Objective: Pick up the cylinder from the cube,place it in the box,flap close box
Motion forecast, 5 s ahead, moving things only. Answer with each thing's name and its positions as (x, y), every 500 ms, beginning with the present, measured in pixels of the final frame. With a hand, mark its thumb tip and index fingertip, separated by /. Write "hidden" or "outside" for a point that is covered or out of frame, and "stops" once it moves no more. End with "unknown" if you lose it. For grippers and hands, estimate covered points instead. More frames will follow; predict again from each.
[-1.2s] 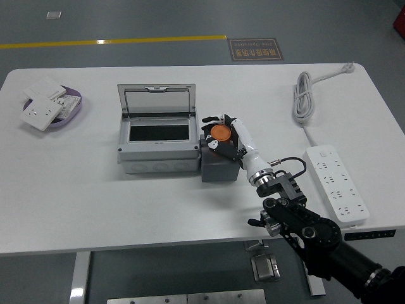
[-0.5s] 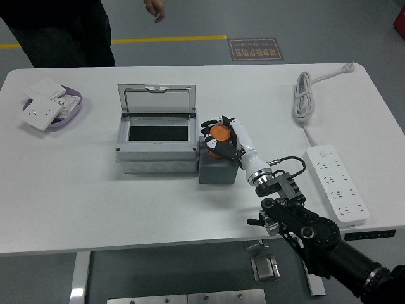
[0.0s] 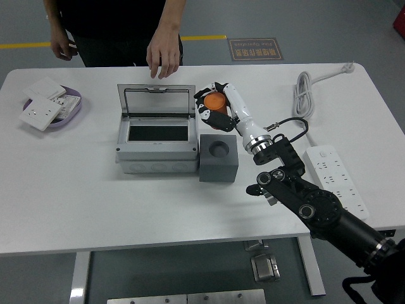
orange cylinder: (217, 110) (192, 108) (183, 113) (184, 119) (189, 124) (189, 123) (184, 120) (186, 123) (184, 127) (170, 137) (165, 140)
white and black robot hand: (199, 105)/(194, 97) (175, 112)/(169, 104) (166, 119)/(160, 111) (166, 126)/(161, 119) (174, 129)/(169, 122) (173, 128)/(169, 121) (167, 125)/(162, 119) (168, 124)/(159, 112) (165, 126)/(158, 111) (157, 124)/(150, 106) (153, 109)/(146, 89)
human hand on the right: (149, 67)/(153, 78) (151, 93)/(148, 105) (152, 95)/(148, 108) stops
human hand on the left: (70, 57)/(68, 60) outside (109, 39)/(112, 43) stops

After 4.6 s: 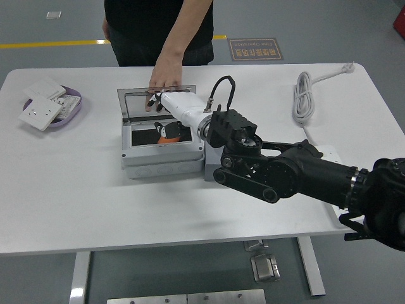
orange cylinder: (169, 141) (164, 140) (160, 140) (164, 139) (171, 140) (175, 143) stops
gray box with clear hinged lid: (161, 135) (161, 135) (161, 135) (161, 136) (160, 142) (152, 147) stops
white and black robot hand: (155, 123)/(147, 105) (153, 105)/(146, 85) (155, 92)/(150, 71) (170, 104)/(164, 84) (147, 124)/(138, 103) (137, 141)/(124, 117) (146, 135)/(135, 111) (181, 100)/(176, 77) (242, 66)/(246, 42) (277, 84)/(285, 66) (295, 90)/(308, 73)
human hand on the right: (151, 96)/(148, 111) (151, 96)/(148, 111) (151, 96)/(148, 111) (150, 96)/(148, 110) (149, 95)/(146, 108) (147, 95)/(143, 107) (127, 83)/(129, 95) (101, 63)/(107, 72) outside outside outside
human hand on the left: (108, 38)/(111, 42) (108, 38)/(111, 42) (108, 38)/(111, 42) (108, 38)/(111, 42) (109, 34)/(112, 37) (108, 22)/(110, 25) (101, 22)/(104, 25) outside outside outside outside

